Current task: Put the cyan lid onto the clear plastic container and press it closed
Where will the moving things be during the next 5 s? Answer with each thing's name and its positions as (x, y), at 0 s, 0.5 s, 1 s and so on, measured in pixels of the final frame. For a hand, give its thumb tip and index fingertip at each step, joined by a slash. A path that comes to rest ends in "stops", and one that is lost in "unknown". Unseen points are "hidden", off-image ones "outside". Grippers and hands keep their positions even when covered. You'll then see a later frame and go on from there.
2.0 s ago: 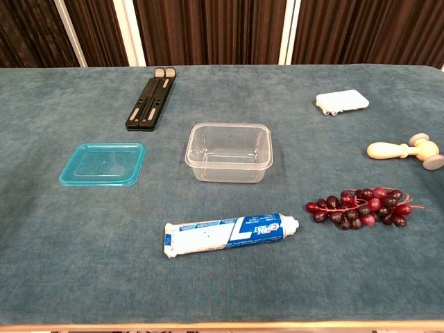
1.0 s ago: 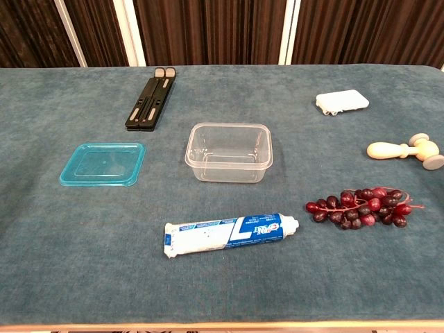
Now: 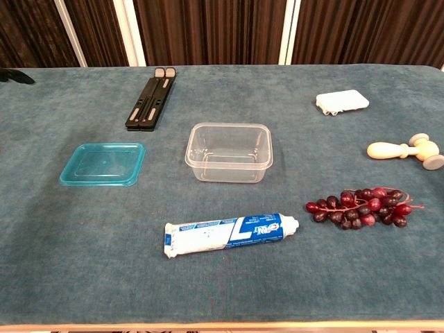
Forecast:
cyan plastic lid: (103, 164) (103, 164) (103, 164) (103, 164) (103, 164) (103, 164) (103, 164) (102, 164) (101, 158) (111, 137) (155, 113)
five-fingered robot hand: (0, 151)/(34, 83) (66, 175)/(99, 115) (87, 189)/(121, 132) (92, 193)/(126, 136) (92, 192)/(126, 136) (90, 189)/(125, 134) (92, 191)/(127, 137) (91, 191)/(126, 137) (90, 185)/(124, 130) (100, 164)/(134, 109) (144, 140)/(176, 86)

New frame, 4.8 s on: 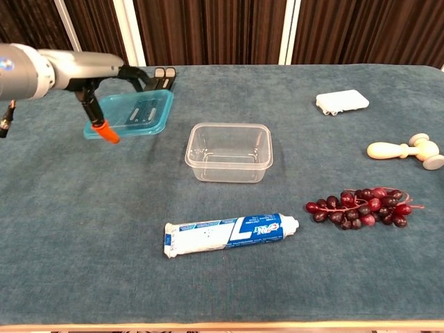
cyan plastic lid: (130, 114) (194, 112) (210, 119) (221, 127) (223, 133) (224, 135) (224, 135) (225, 137) (225, 138) (225, 139) (225, 142)
five-fingered robot hand: (117, 142)/(152, 86) (184, 138)/(212, 85) (201, 146)/(227, 91) (213, 155)/(237, 99) (215, 162)/(240, 106) (216, 164)/(240, 108) (217, 164)/(241, 109) (218, 166)/(243, 111) (218, 166)/(243, 111) (218, 167)/(242, 113) (220, 170)/(242, 115)

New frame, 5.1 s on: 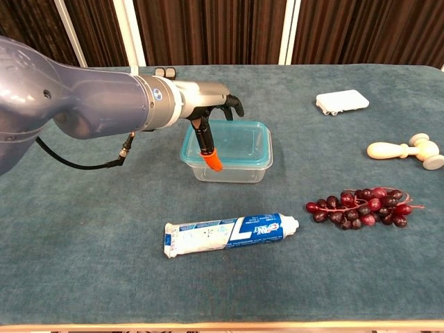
five-fingered robot hand: (221, 170)/(242, 116) (221, 170)/(240, 116) (223, 170)/(242, 116) (223, 171)/(242, 117) (219, 170)/(239, 116) (223, 171)/(243, 116) (226, 173)/(247, 118) (224, 174)/(247, 119) (222, 174)/(248, 117) (215, 172)/(247, 112) (212, 148)/(235, 113)

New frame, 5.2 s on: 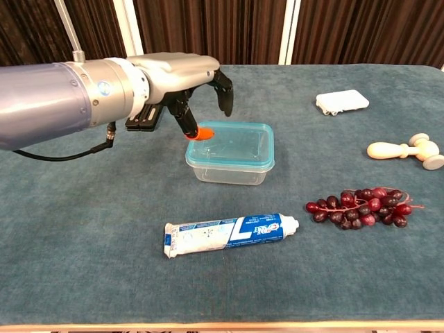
five-fingered robot hand: (213, 133)/(228, 115) (208, 137)/(210, 132) (211, 138)/(211, 135) (211, 146)/(210, 143) (212, 154)/(211, 152) (213, 160)/(212, 157) (213, 157)/(212, 155) (223, 135)/(223, 132) (251, 122)/(250, 119) (264, 126)/(263, 123) (268, 127)/(268, 124)

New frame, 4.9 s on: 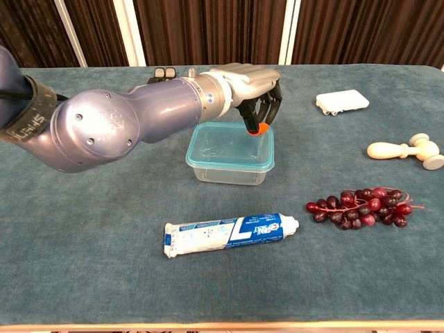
five-fingered robot hand: (268, 126)/(267, 123) (270, 127)/(269, 125) (267, 125)/(266, 123) (266, 126)/(266, 124) (268, 132)/(268, 130) (268, 134)/(269, 132) (268, 135)/(268, 133) (274, 117)/(274, 114) (258, 135)/(259, 132) (239, 152)/(240, 150) (249, 156)/(250, 153)

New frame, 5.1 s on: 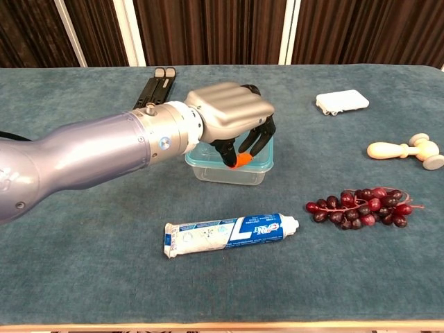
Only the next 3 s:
five-fingered robot hand: (251, 157)/(252, 154) (255, 159)/(255, 156) (262, 165)/(262, 162) (263, 171)/(263, 168) (263, 173)/(264, 170) (258, 171)/(259, 167) (229, 127)/(248, 91)

